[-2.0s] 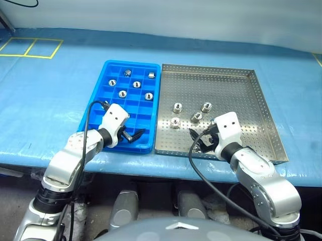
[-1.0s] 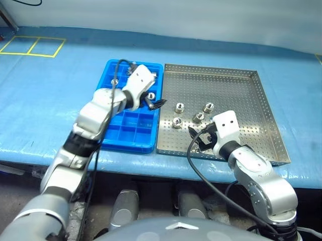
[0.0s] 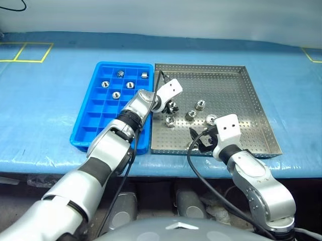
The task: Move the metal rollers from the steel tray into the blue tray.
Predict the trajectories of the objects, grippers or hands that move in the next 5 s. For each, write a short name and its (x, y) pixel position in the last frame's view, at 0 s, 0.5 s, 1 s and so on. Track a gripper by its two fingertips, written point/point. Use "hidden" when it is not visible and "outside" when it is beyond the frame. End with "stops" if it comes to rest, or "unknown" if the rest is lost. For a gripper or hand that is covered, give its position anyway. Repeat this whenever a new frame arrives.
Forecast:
metal roller: (172, 106) (165, 93) hidden (108, 103) (106, 104) (101, 106) (98, 106) (97, 106) (97, 106) (103, 105) (109, 104)
metal roller: (170, 122) (170, 122) (176, 122) (179, 123) (178, 122) (174, 122) (172, 122) (170, 116) (165, 87) (141, 101) (117, 116)
metal roller: (191, 115) (190, 115) (196, 117) hidden hidden (195, 116) (193, 116) (191, 115) (191, 115) (196, 117) (202, 118)
metal roller: (200, 105) (199, 104) (207, 107) (211, 108) (209, 108) (204, 106) (202, 105) (201, 105) (201, 105) (206, 107) (211, 108)
metal roller: (211, 119) (210, 119) (219, 122) (221, 123) (220, 123) hidden hidden (212, 119) (212, 119) (217, 122) (222, 124)
left gripper: (172, 101)/(179, 109) (165, 89)/(172, 95) (114, 90)/(126, 91) (101, 100)/(113, 99) (114, 96)/(127, 97) (164, 92)/(180, 107) (169, 107)/(179, 122) (170, 111)/(177, 122) (163, 82)/(173, 89) (137, 97)/(148, 101) (112, 112)/(124, 113)
right gripper: (190, 128)/(213, 121) (190, 125)/(213, 118) (176, 125)/(199, 116) (167, 125)/(188, 113) (172, 127)/(193, 116) (184, 127)/(207, 118) (186, 127)/(209, 119) (187, 126)/(210, 119) (184, 126)/(207, 117) (171, 127)/(191, 114) (157, 127)/(176, 111)

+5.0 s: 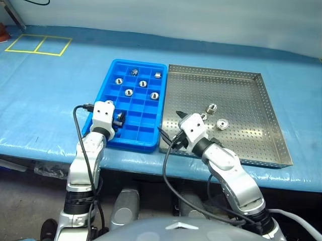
metal roller: (109, 104) (103, 106) (96, 108) (94, 109) (93, 109) (101, 106) (113, 102) (115, 101) (111, 103) (105, 105) (104, 105)
metal roller: (117, 116) (113, 117) (108, 119) (106, 120) (105, 120) hidden (123, 114) (125, 113) (124, 113) hidden (114, 117)
metal roller: (202, 118) (197, 117) (191, 115) (189, 115) (175, 102) (135, 93) (104, 112) (103, 124) (102, 130) (96, 132) (96, 131)
metal roller: (211, 108) (206, 107) (200, 105) (198, 104) (197, 104) (205, 107) (217, 111) (218, 111) (214, 110) (208, 107) (200, 105)
metal roller: (222, 124) (217, 122) (211, 119) (209, 118) (209, 118) (216, 122) (227, 127) (228, 128) (228, 128) hidden hidden
metal roller: hidden hidden (192, 146) (190, 145) (190, 145) (190, 146) hidden hidden hidden (198, 149) (197, 148)
left gripper: (112, 112)/(124, 113) (152, 98)/(166, 108) (183, 101)/(195, 114) (186, 108)/(194, 120) (171, 98)/(179, 106) (129, 92)/(141, 95) (98, 111)/(110, 113) (93, 113)/(110, 114) (106, 100)/(130, 105) (140, 105)/(159, 116) (150, 116)/(167, 131)
right gripper: (157, 127)/(176, 111) (170, 130)/(190, 117) (181, 133)/(203, 122) (190, 132)/(214, 124) (184, 129)/(207, 120) (162, 128)/(181, 114) (140, 134)/(156, 114) (142, 130)/(158, 112) (173, 111)/(192, 101) (197, 99)/(217, 98) (190, 100)/(206, 99)

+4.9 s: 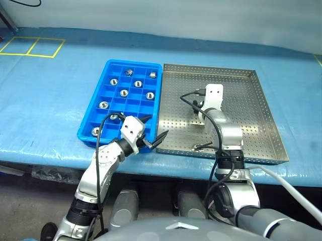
metal roller: (104, 105) (105, 104) (106, 104) (115, 102) (117, 101) (111, 103) (103, 105) (103, 105) (103, 105) (110, 103) (115, 102)
metal roller: (114, 117) (115, 117) (116, 116) (124, 114) (126, 113) (121, 115) (114, 117) (114, 117) (114, 117) (120, 115) (124, 114)
metal roller: (96, 132) (97, 131) (97, 130) (105, 127) (107, 126) (101, 129) (95, 132) (95, 132) (95, 132) (100, 129) (105, 127)
metal roller: (205, 106) (179, 99) (152, 93) (143, 101) (146, 107) (141, 107) (133, 108) (134, 108) (134, 108) (140, 107) (145, 106)
metal roller: hidden hidden (221, 124) (229, 128) (231, 130) (225, 126) (218, 122) (215, 123) (201, 111) (168, 107) (154, 115)
metal roller: (197, 148) hidden hidden (208, 154) hidden hidden (197, 149) (198, 149) (198, 149) hidden hidden
left gripper: (152, 116)/(169, 131) (141, 117)/(158, 131) (130, 118)/(148, 131) (120, 122)/(141, 131) (123, 121)/(144, 131) (134, 118)/(153, 130) (144, 116)/(163, 130) (153, 121)/(169, 138) (141, 118)/(159, 132) (125, 117)/(145, 129) (122, 120)/(142, 130)
right gripper: (195, 101)/(212, 100) (170, 98)/(185, 94) (146, 96)/(158, 89) (137, 102)/(149, 95) (138, 106)/(152, 98) (173, 111)/(190, 105) (209, 118)/(226, 115) (207, 121)/(223, 119) (193, 113)/(207, 108) (162, 111)/(173, 104) (148, 118)/(159, 110)

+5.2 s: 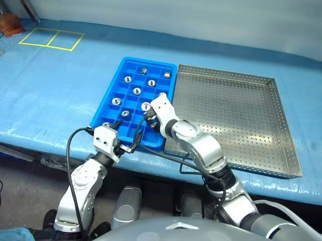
metal roller: (116, 101) (113, 102) (108, 104) (101, 106) (90, 111) (80, 116) (65, 125) (54, 132) (61, 127) (95, 108) (99, 107)
metal roller: (125, 114) (123, 115) (118, 116) (112, 118) (104, 121) hidden (80, 134) (70, 141) (76, 136) hidden hidden
metal roller: (106, 127) (104, 128) (99, 130) (93, 133) (83, 138) (74, 145) (62, 155) (53, 164) (59, 158) (88, 136) hidden
metal roller: (146, 106) (144, 105) (139, 105) (135, 105) hidden hidden (100, 116) (89, 120) (96, 117) hidden hidden
metal roller: (152, 119) (150, 122) hidden hidden (133, 125) hidden hidden hidden hidden (135, 124) (138, 123)
metal roller: hidden (203, 152) (201, 151) (197, 148) (189, 145) (184, 144) hidden hidden (177, 123) (143, 89) (134, 106)
left gripper: (122, 120)/(143, 130) (130, 117)/(150, 130) (150, 110)/(167, 127) (177, 104)/(187, 125) (196, 108)/(188, 131) (190, 126)/(168, 141) (189, 130)/(168, 140) (182, 130)/(169, 137) (183, 119)/(177, 128) (141, 81)/(151, 90) (130, 99)/(142, 107)
right gripper: (146, 120)/(158, 113) (164, 119)/(183, 110) (184, 120)/(205, 112) (191, 127)/(214, 119) (197, 140)/(221, 131) (193, 140)/(219, 133) (193, 139)/(219, 134) (197, 139)/(223, 134) (193, 131)/(218, 126) (173, 121)/(195, 111) (163, 128)/(182, 115)

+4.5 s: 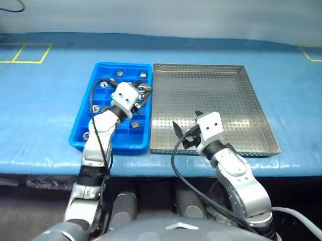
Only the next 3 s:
metal roller: (95, 108) (99, 107) (103, 106) stops
metal roller: (135, 124) (138, 123) (142, 123) stops
metal roller: (143, 89) (134, 106) (125, 123) (123, 130) (125, 133) (127, 136) (128, 137)
left gripper: (141, 81)/(151, 90) (130, 99)/(142, 107) (120, 116)/(133, 124) (112, 119)/(127, 126) (100, 110)/(119, 114) (88, 101)/(112, 103) (84, 98)/(108, 99)
right gripper: (173, 121)/(195, 111) (163, 128)/(182, 115) (153, 134)/(170, 118) (156, 133)/(174, 119) (175, 127)/(195, 119) (193, 121)/(217, 119) (203, 115)/(229, 118)

